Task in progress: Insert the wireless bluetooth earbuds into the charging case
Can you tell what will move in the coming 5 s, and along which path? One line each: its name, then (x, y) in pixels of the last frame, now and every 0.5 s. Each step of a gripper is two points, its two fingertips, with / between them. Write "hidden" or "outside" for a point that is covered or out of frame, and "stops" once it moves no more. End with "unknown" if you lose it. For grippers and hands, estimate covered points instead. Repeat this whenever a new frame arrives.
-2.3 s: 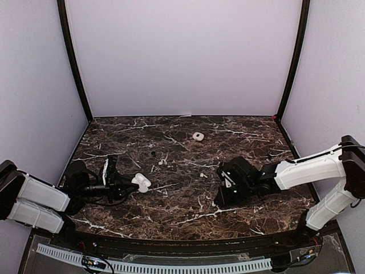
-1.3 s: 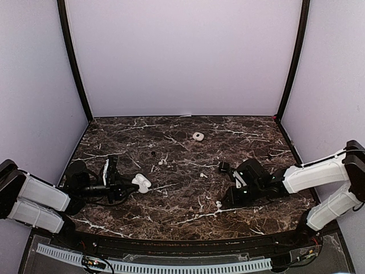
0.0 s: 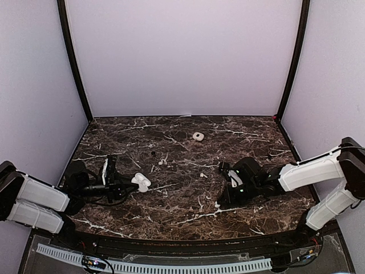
white charging case: (141, 183) (143, 185) (148, 196) (152, 207) (152, 211) (154, 209) (157, 203) (164, 194) (171, 186) (174, 182) (174, 181)
white earbud 1: (217, 204) (213, 201) (198, 196) (174, 200) (163, 204) (169, 201) (179, 196) (181, 189) (182, 183) (181, 181) (176, 180)
robot's left gripper: (137, 181)/(137, 185) (137, 182)/(137, 186) (146, 196)/(145, 201) (148, 205)/(145, 210) (149, 210)/(146, 214) (149, 210)/(145, 215) (155, 197)/(150, 203) (169, 180)/(164, 186) (170, 180)/(165, 185) (173, 177)/(169, 182) (173, 177)/(170, 182)
robot's right gripper: (218, 202)/(219, 202) (217, 199)/(217, 199) (198, 190)/(198, 190) (174, 198)/(175, 198) (163, 203)/(163, 202) (158, 204)/(158, 204) (186, 193)/(186, 192) (205, 183)/(205, 182) (197, 183)/(197, 183) (179, 178)/(179, 178) (176, 177)/(176, 177)

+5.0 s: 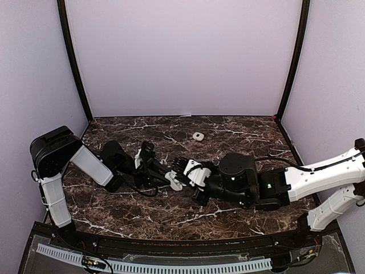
white charging case: (174, 181) (173, 182) (173, 182) (173, 183) (173, 183) (173, 182) (174, 174) (175, 164) (177, 160) (177, 159) (174, 162)
white earbud 1: (176, 180) (175, 180) (174, 181) (173, 181) (172, 181) (171, 180) (171, 173) (172, 163) (174, 159) (174, 158) (171, 161)
robot's left gripper: (173, 177)/(170, 182) (172, 179)/(169, 184) (172, 179)/(168, 184) (171, 179)/(168, 184) (171, 180)/(168, 185) (171, 180)/(168, 184) (170, 176)/(168, 181) (170, 162)/(169, 168) (174, 157)/(174, 163) (173, 159)/(174, 165) (168, 165)/(170, 171)
robot's right gripper: (176, 177)/(176, 177) (173, 177)/(173, 176) (172, 177)/(172, 176) (173, 178)/(173, 177) (170, 180)/(171, 178) (174, 179)/(179, 171) (186, 172)/(190, 166) (209, 162)/(213, 158) (230, 154)/(236, 152) (237, 151)/(243, 151) (246, 147)/(255, 148)

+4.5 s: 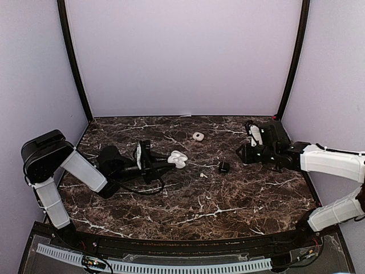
white charging case: (177, 159) (174, 162) (172, 164) (172, 163) (171, 162) (172, 164) stops
white earbud 1: (174, 158) (171, 161) (169, 163) stops
robot's left gripper: (173, 159)/(174, 164) (168, 165)/(170, 171) (168, 163)/(169, 168) (167, 161)/(168, 167) (167, 162)/(168, 168) (168, 165)/(169, 170) stops
robot's right gripper: (237, 151)/(243, 151) (245, 147)/(254, 148) (249, 146)/(268, 151) (257, 150)/(271, 153) (253, 158)/(263, 160) (241, 154)/(253, 156) (236, 145)/(247, 145) (236, 145)/(247, 147) (235, 146)/(247, 148) (232, 151)/(244, 154) (244, 156)/(251, 158)

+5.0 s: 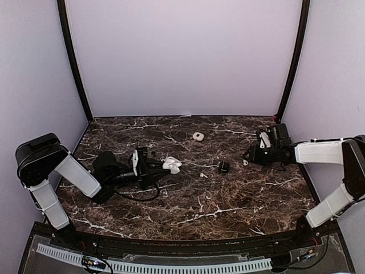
robot's right gripper: (243, 156)/(250, 158) (245, 157)/(251, 159) (244, 156)/(250, 161) (244, 152)/(254, 152) (244, 151)/(255, 146) (240, 139)/(250, 148) (241, 140)/(252, 137) (241, 138)/(252, 142) (245, 150)/(251, 153) (248, 162)/(252, 163) (246, 161)/(251, 162)

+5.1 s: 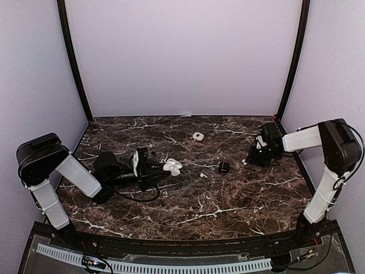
white charging case: (172, 167) (172, 167) (172, 167) (173, 168) (173, 170) (175, 174) (176, 178) stops
white earbud 1: (169, 166) (169, 166) (170, 166) (170, 168) (171, 169) (172, 173) (173, 177) stops
white earbud 2: (244, 162) (241, 162) (240, 162) (242, 158) (244, 150) (237, 150) (210, 164) (189, 177) (184, 181) (181, 182) (181, 180)
robot's left gripper: (168, 166)/(169, 172) (168, 166)/(169, 172) (168, 166)/(170, 172) (169, 167)/(170, 173) (169, 169)/(170, 175) (170, 172)/(171, 178) (172, 177)/(171, 183) stops
robot's right gripper: (246, 161)/(250, 162) (242, 160)/(245, 161) (241, 161)/(241, 161) (243, 158)/(243, 158) (245, 151)/(245, 151) (239, 149)/(239, 149) (213, 164)/(213, 164) (191, 179)/(191, 179) (186, 182)/(186, 182) (183, 183)/(183, 183) (182, 185)/(183, 179)

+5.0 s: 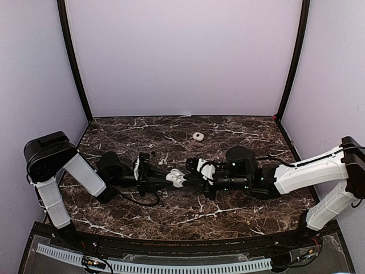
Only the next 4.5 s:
white charging case: (176, 178) (177, 176) (177, 175) (177, 175) (177, 176) (177, 177) (177, 180) (177, 181) (172, 169) (168, 162)
robot's left gripper: (172, 176)/(172, 183) (172, 175)/(172, 181) (172, 174)/(172, 180) (172, 173)/(172, 179) (172, 174)/(172, 180) (173, 176)/(172, 182) (174, 178)/(173, 184) (175, 178)/(174, 184) (174, 173)/(174, 179) (156, 156)/(158, 160)
robot's right gripper: (183, 184)/(184, 179) (204, 161)/(207, 156) (217, 151)/(226, 145) (223, 152)/(235, 143) (213, 150)/(218, 147) (191, 164)/(191, 164) (181, 173)/(181, 173) (184, 179)/(184, 179) (200, 162)/(200, 161) (215, 148)/(215, 148)

